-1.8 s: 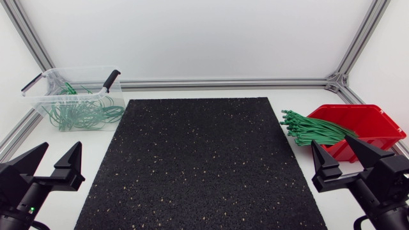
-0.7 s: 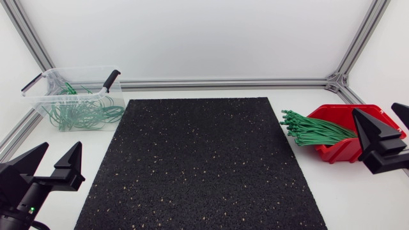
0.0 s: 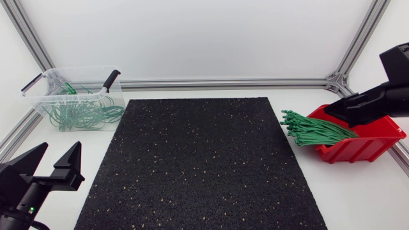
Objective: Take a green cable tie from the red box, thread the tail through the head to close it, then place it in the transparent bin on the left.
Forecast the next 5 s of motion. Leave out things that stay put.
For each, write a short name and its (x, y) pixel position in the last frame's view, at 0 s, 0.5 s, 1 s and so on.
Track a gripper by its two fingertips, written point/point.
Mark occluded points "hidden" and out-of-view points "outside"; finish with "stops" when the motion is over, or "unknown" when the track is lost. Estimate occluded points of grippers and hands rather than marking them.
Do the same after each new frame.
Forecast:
robot's right gripper: (320, 111)/(350, 100) (314, 134)/(327, 118) (326, 150)/(324, 127) (325, 175)/(318, 150) (320, 169)/(314, 145) (317, 165)/(311, 141) (317, 160)/(312, 137) (316, 169)/(311, 146) (318, 169)/(313, 146) (311, 166)/(307, 144) (311, 163)/(308, 140)

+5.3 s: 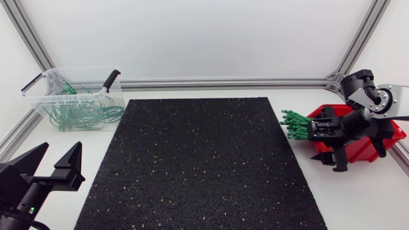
green cable tie: (324, 137) (326, 140) (327, 143) (329, 145) (330, 146) (329, 146) (340, 138) (347, 135) (328, 155) (296, 184) (266, 195)
robot's left gripper: (49, 144)/(85, 143) (49, 144)/(85, 143) (50, 144)/(86, 144) (51, 144)/(86, 144) (51, 144)/(86, 144) (51, 144)/(86, 144) (51, 144)/(86, 144) (51, 144)/(86, 144) (52, 144)/(87, 144) (52, 144)/(87, 144) (57, 144)/(92, 145)
robot's right gripper: (311, 161)/(308, 139) (310, 160)/(307, 138) (312, 168)/(309, 147) (312, 159)/(310, 146) (310, 150)/(310, 145) (310, 148)/(310, 146) (313, 143)/(313, 143) (313, 113)/(313, 113) (295, 125)/(295, 125) (259, 153)/(259, 153) (234, 158)/(234, 158)

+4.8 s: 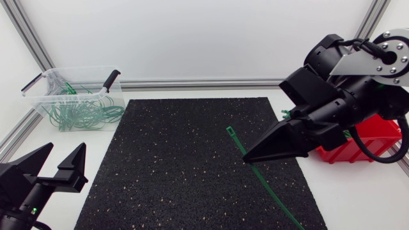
green cable tie: (274, 196) (255, 193) (229, 183) (222, 181) (215, 179) (214, 174) stops
robot's left gripper: (54, 144)/(89, 144) (66, 143)/(99, 147) (91, 139)/(114, 146) (118, 126)/(125, 132) (163, 119)/(164, 130) (198, 113)/(205, 121) (207, 113)/(214, 118) (211, 113)/(214, 114) (210, 111)/(212, 111) (211, 110)/(211, 110) (210, 107)/(210, 107)
robot's right gripper: (241, 162)/(241, 162) (227, 153)/(227, 153) (208, 138)/(208, 138) (199, 130)/(199, 130) (197, 132)/(197, 132) (200, 128)/(200, 128) stops

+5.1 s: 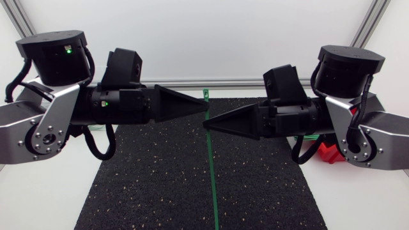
green cable tie: (212, 172) (205, 160) (200, 162) (197, 160) (197, 153) (199, 153) (200, 156) (200, 157) (201, 158) (202, 162) (205, 166)
robot's left gripper: (210, 107)/(210, 107) (192, 89)/(192, 89) (182, 87)/(182, 86) (187, 78)/(187, 77) (192, 78)/(192, 78) (200, 80)/(200, 80) (201, 83)/(201, 83) (202, 85)/(202, 85) (201, 86)/(202, 86) (204, 91)/(204, 90) (205, 95)/(205, 95)
robot's right gripper: (200, 126)/(200, 126) (211, 129)/(209, 127) (218, 148)/(216, 129) (223, 157)/(232, 131) (226, 152)/(233, 124) (233, 137)/(238, 102) (215, 165)/(210, 148) (209, 199)/(203, 192) (205, 213)/(200, 210) (201, 216)/(198, 215) (202, 215)/(202, 215)

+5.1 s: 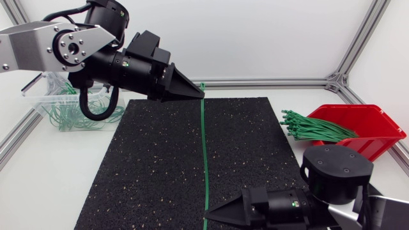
green cable tie: (206, 167) (206, 163) (205, 162) (207, 156) (205, 150) (203, 143) (199, 138) (196, 136) (198, 136) (200, 138) (202, 141)
robot's left gripper: (204, 98)/(204, 98) (202, 105)/(202, 105) (203, 114)/(203, 114) (202, 117)/(202, 117) (201, 120)/(201, 120) (199, 119)/(199, 119) (194, 125)/(194, 125) (193, 120)/(193, 120) stops
robot's right gripper: (203, 215)/(203, 215) (200, 191)/(200, 191) (198, 190)/(198, 190) (200, 190)/(200, 190) (196, 186)/(196, 186) (199, 133)/(199, 133) (191, 112)/(191, 112) (184, 127)/(184, 127) (188, 127)/(188, 127) (192, 128)/(192, 128) (193, 128)/(193, 128)

